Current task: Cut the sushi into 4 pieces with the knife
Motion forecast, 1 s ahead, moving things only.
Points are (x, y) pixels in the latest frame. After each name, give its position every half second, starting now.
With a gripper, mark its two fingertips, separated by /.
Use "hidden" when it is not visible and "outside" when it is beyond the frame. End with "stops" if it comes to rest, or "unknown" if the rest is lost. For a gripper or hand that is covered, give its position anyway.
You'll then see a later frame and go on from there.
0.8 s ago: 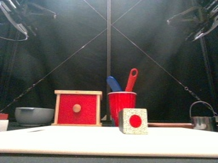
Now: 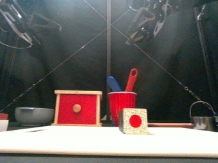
robot's right gripper: (133, 28)/(131, 40) (127, 61)/(125, 66) (133, 76)/(128, 77)

